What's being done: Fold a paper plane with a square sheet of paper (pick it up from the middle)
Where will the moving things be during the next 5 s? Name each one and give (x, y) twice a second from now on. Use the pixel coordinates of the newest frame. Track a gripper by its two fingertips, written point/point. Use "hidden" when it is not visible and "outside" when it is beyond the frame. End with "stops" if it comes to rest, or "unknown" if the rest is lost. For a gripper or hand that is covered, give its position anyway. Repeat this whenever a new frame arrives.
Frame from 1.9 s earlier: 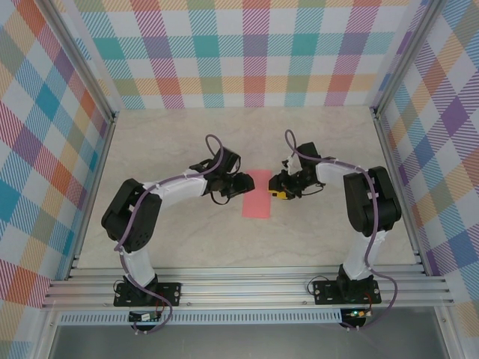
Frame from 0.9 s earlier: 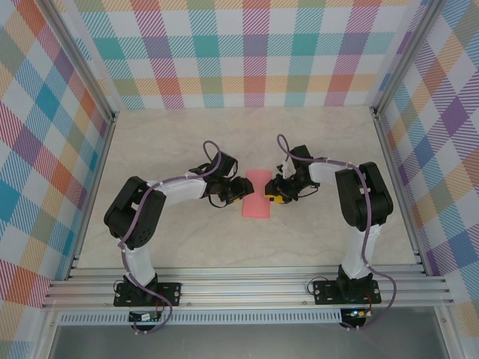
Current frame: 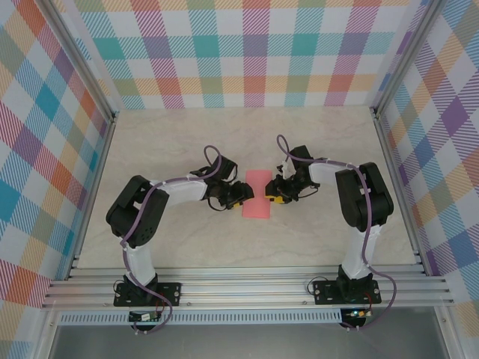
robot's left gripper: (242, 203)/(251, 198) (245, 203)/(253, 199) (251, 199)/(260, 193) (252, 196)/(258, 192) (253, 194)/(254, 193) (254, 192)/(255, 191) (254, 192)/(255, 192) (254, 192)/(255, 191) (241, 188)/(252, 181) (239, 194)/(244, 191) (248, 209)/(250, 209)
robot's right gripper: (265, 197)/(270, 200) (265, 197)/(270, 200) (265, 197)/(270, 200) (265, 197)/(270, 200) (269, 193)/(278, 196) (246, 212)/(260, 205) (244, 211)/(258, 204) (249, 207)/(256, 203) (255, 203)/(255, 203) (263, 194)/(263, 194) (263, 197)/(263, 197)

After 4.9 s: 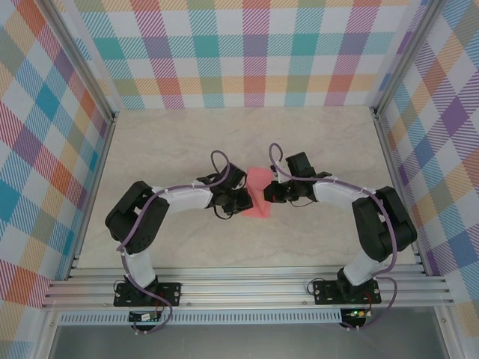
robot's left gripper: (248, 207)/(250, 207) (244, 212)/(245, 211) (240, 210)/(241, 210) (239, 210)/(241, 210) (239, 211)/(241, 211) (239, 211)/(241, 211) (239, 209)/(242, 209) (252, 186)/(252, 186) (257, 188)/(257, 188) (256, 192)/(256, 192) (254, 196)/(254, 196)

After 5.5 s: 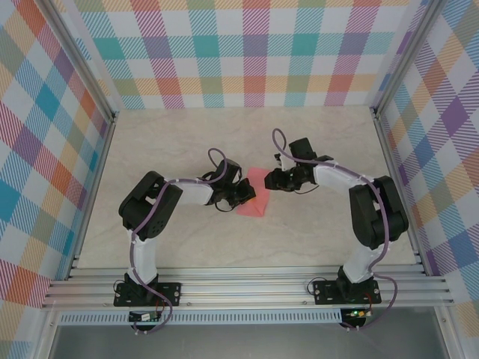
robot's right gripper: (265, 187)/(271, 187) (256, 202)/(256, 202) (254, 206)/(254, 206) (255, 208)/(255, 209) (257, 210)/(257, 210) (257, 208)/(257, 209) (256, 212)/(257, 213) (257, 215)/(258, 215) (259, 218)/(260, 218) (262, 219)/(263, 219) (263, 215)/(264, 215)

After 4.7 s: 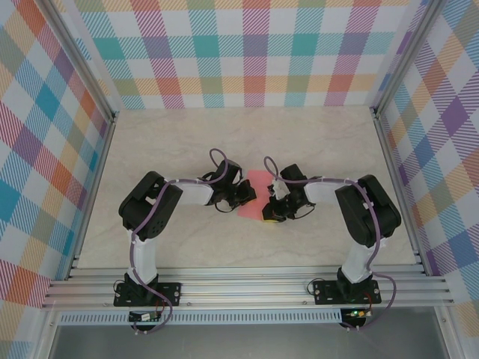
robot's left gripper: (255, 198)/(255, 198) (255, 198)/(255, 198) (255, 198)/(255, 198) (249, 194)/(249, 194) (242, 189)/(242, 189) (248, 183)/(248, 183) (253, 194)/(253, 194) stops
robot's right gripper: (262, 220)/(263, 220) (258, 209)/(259, 209) (260, 215)/(260, 215) (261, 215)/(261, 215) (261, 215)/(261, 215) (261, 215)/(261, 215) (261, 214)/(261, 214) (256, 205)/(257, 205) (252, 205)/(252, 205) (253, 209)/(255, 209) (260, 220)/(262, 220)

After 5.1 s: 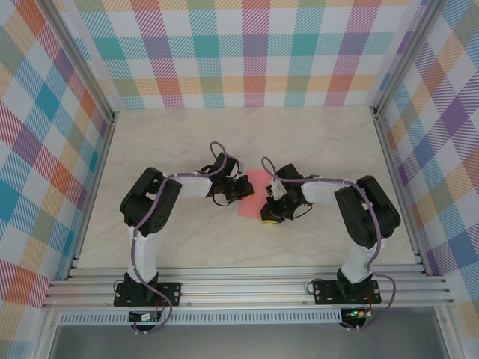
robot's left gripper: (252, 193)/(252, 193) (253, 193)/(253, 193) (253, 191)/(253, 191) (257, 198)/(257, 198) (256, 203)/(256, 203) (251, 198)/(251, 198) (242, 187)/(242, 187) (245, 180)/(245, 180) (251, 188)/(251, 188) (249, 193)/(249, 193) (249, 194)/(249, 194)
robot's right gripper: (261, 221)/(263, 221) (256, 207)/(257, 208) (260, 216)/(260, 216) (260, 216)/(260, 216) (260, 216)/(260, 216) (261, 216)/(261, 216) (261, 216)/(261, 216) (260, 207)/(266, 209) (266, 196)/(273, 200) (263, 200)/(270, 204) (262, 200)/(267, 204)

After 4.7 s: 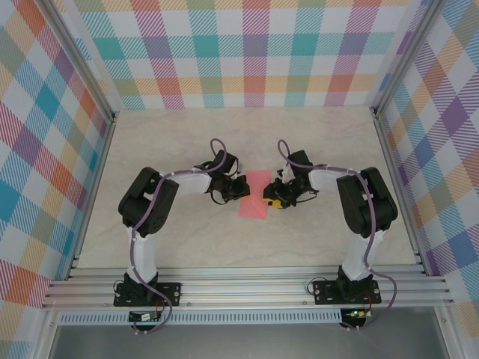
pink folded paper: (255, 194) (255, 194) (255, 194) (255, 194) (255, 194) (254, 194) (253, 193) (253, 193) (269, 181) (280, 179) (265, 201)
robot's left gripper: (249, 194)/(249, 194) (248, 194)/(248, 194) (248, 194)/(248, 194) (248, 194)/(248, 194) (247, 194)/(247, 194) (247, 194)/(247, 194) (247, 194)/(247, 194) (246, 193)/(246, 193) (234, 181)/(234, 180) (194, 179)/(198, 177) (192, 183)/(198, 179)
robot's right gripper: (262, 200)/(268, 204) (262, 199)/(268, 203) (264, 197)/(269, 201) (262, 197)/(267, 200) (263, 196)/(269, 200) (261, 197)/(265, 200) (258, 196)/(263, 199) (257, 195)/(260, 197) (265, 192)/(265, 192) (298, 181)/(298, 181) (245, 199)/(258, 198)

